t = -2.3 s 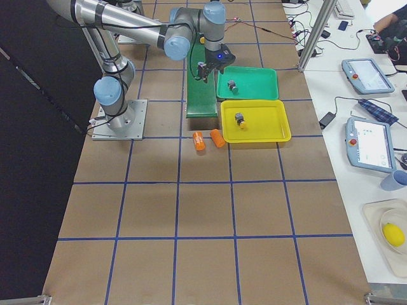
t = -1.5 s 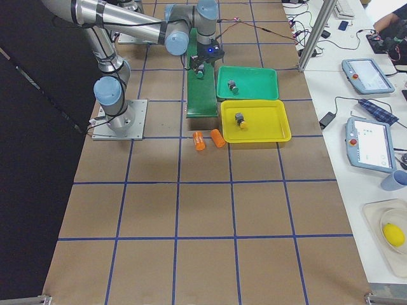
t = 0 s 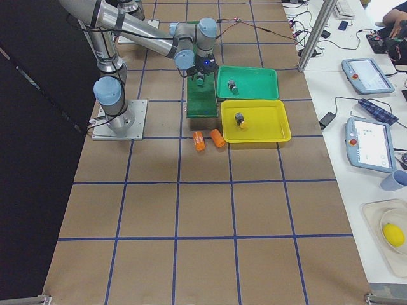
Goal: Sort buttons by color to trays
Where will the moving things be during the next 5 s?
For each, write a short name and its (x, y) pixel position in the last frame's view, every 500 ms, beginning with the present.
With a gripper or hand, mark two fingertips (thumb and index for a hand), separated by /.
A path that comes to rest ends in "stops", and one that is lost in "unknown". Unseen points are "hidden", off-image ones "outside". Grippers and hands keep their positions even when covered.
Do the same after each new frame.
green push button: (200, 80) (200, 82) (200, 84) (212, 82) (227, 79) (242, 76) (242, 79) (242, 82) stops
robot's right gripper: (208, 76)/(193, 80) (208, 79)/(193, 82) (204, 82)/(194, 85) (206, 81)/(199, 83) (223, 76)/(216, 79) (244, 74)/(238, 78) (249, 73)/(241, 78) (245, 66)/(231, 74) (228, 59)/(213, 65) (220, 64)/(205, 69) (219, 65)/(204, 69)

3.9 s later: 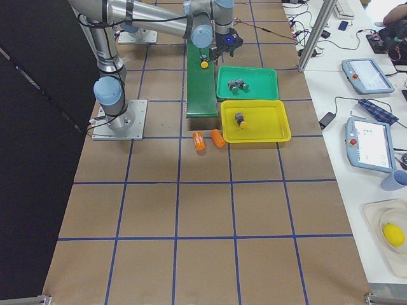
yellow push button: (204, 62) (204, 65) (205, 67) (205, 70) (205, 72) (205, 74) (205, 77) (206, 78) (208, 80) (215, 85) (230, 95)
person's hand: outside outside outside outside outside outside (373, 13)/(371, 11) (369, 16)/(367, 14) (364, 20)/(361, 18) (361, 22)/(358, 20) (361, 23)/(358, 21)
robot's right gripper: (233, 58)/(218, 66) (220, 63)/(205, 68) (219, 64)/(204, 69) (215, 67)/(200, 71) (213, 69)/(198, 73) (212, 70)/(197, 74) (212, 72)/(197, 77) (212, 76)/(198, 80) (209, 79)/(203, 81) (214, 80)/(208, 83) (235, 88)/(229, 91)

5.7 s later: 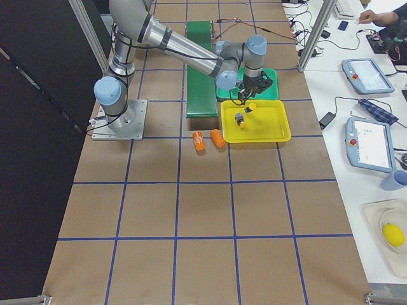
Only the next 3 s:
robot's right gripper: (253, 100)/(244, 106) (240, 77)/(227, 86) (212, 52)/(202, 63) (195, 43)/(191, 54) (196, 40)/(196, 52) (201, 41)/(202, 53) (199, 41)/(200, 53)

